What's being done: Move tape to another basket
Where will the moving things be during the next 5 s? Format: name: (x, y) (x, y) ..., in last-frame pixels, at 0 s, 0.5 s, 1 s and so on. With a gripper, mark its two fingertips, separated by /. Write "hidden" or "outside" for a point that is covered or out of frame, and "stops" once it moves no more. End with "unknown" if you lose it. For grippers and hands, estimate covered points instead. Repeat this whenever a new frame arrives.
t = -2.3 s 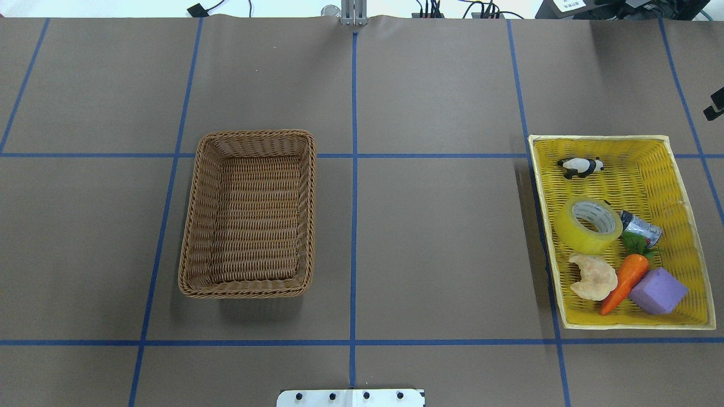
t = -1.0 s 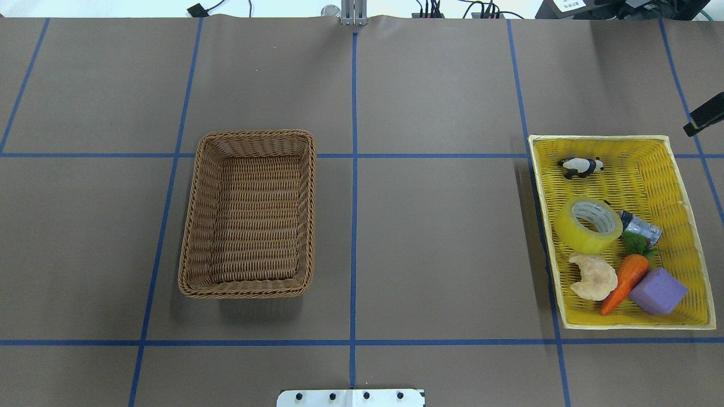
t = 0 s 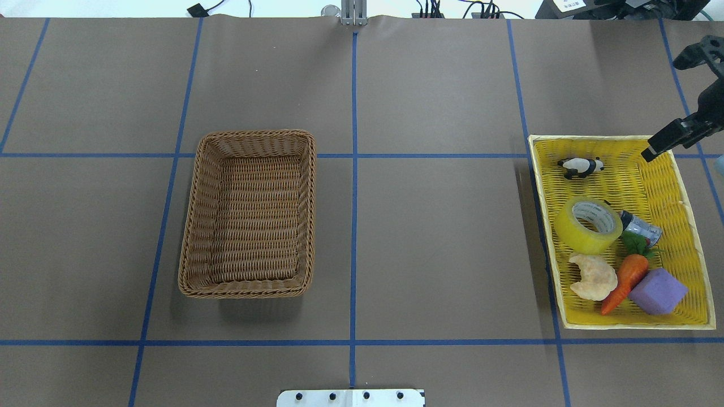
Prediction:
yellow tape roll: (588, 225) (588, 225) (588, 225) (588, 225) (588, 225) (589, 224) (587, 227) (576, 199) (548, 164) (536, 143) (557, 126)
robot's right gripper: (646, 158)/(681, 145) (615, 179)/(642, 162) (598, 193)/(621, 174) (591, 204)/(610, 187) (590, 210)/(602, 200) (594, 215)/(605, 206) (593, 221)/(598, 217) (591, 201)/(595, 199) (550, 158)/(555, 158) (536, 151)/(539, 154) (555, 148)/(555, 154)

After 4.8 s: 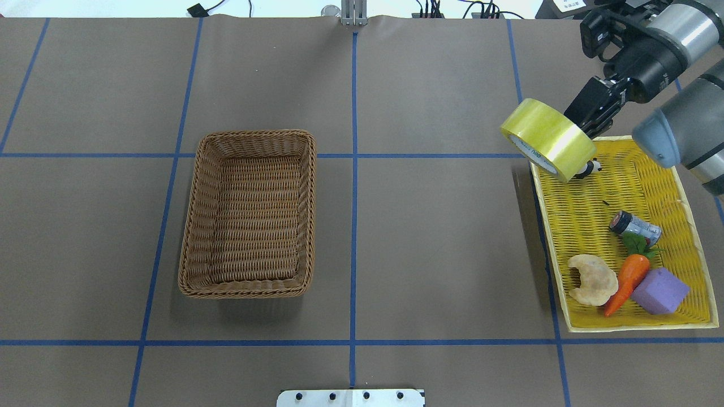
yellow tape roll: (547, 139) (576, 102) (571, 65) (491, 18) (432, 4) (391, 1) (345, 7) (329, 20) (295, 42) (293, 39) (291, 35)
robot's left gripper: outside (4, 98)/(33, 83) (80, 92)/(113, 69) (151, 80)/(189, 51) (220, 71)/(248, 25) (268, 46)/outside (279, 35)/outside (282, 26)/outside (283, 22)/outside (284, 20)/outside (288, 13)/outside
robot's right gripper: (548, 151)/(549, 155) (563, 127)/(559, 135) (536, 71)/(530, 82) (471, 34)/(467, 47) (411, 26)/(408, 40) (355, 19)/(354, 33) (336, 30)/(335, 42) (317, 46)/(317, 58) (295, 64)/(297, 75) (291, 68)/(293, 78) (289, 64)/(291, 78)

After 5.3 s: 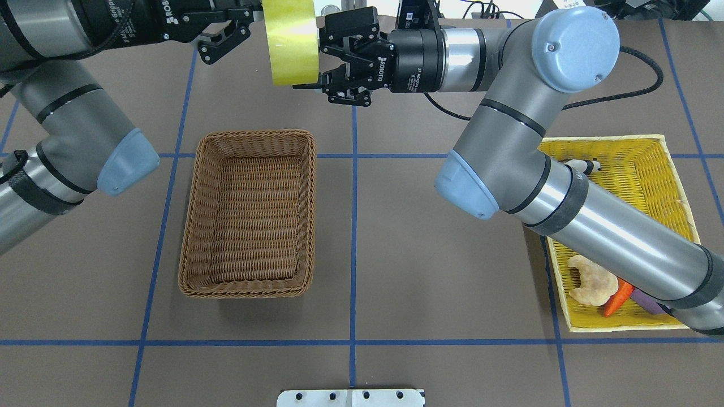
yellow tape roll: (290, 34) (285, 33) (256, 44) (215, 66) (171, 88) (139, 118) (136, 149) (191, 185) (212, 197) (229, 206) (238, 210)
robot's left gripper: outside outside (259, 7)/outside (216, 40)/(213, 24) (171, 70)/(173, 59) (144, 104)/(150, 96) (148, 134)/(156, 126) (206, 169)/(216, 162) (228, 198)/(238, 193) (247, 199)/(257, 194) (254, 204)/(264, 200)
robot's right gripper: (287, 49)/(292, 78) (296, 32)/(302, 84) (322, 45)/(326, 95) (381, 42)/(382, 87) (438, 48)/(440, 82) (467, 65)/(475, 91) (474, 76)/(489, 104) (473, 83)/(490, 113) (475, 90)/(493, 120) (474, 91)/(493, 121) (465, 81)/(483, 119)

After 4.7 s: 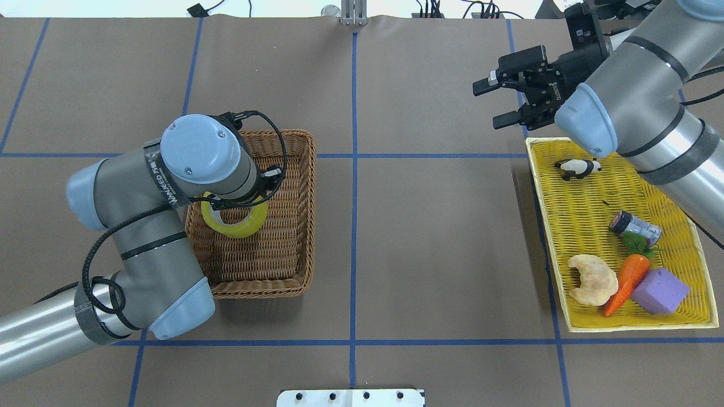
robot's left gripper: (250, 201)/(260, 196) (255, 205)/(265, 201) (253, 207)/(266, 201) (240, 210)/(280, 193) (243, 206)/(285, 188) (232, 175)/(277, 158) (170, 119)/(220, 106) (63, 82)/(121, 82) outside/(11, 80) outside outside
robot's right gripper: (472, 91)/(491, 122) (461, 74)/(477, 116) (456, 52)/(470, 104) (461, 49)/(477, 100) (493, 72)/(513, 109) (526, 84)/(549, 108) (574, 83)/(603, 98) (616, 86)/(652, 88) (668, 102)/(705, 96) outside outside

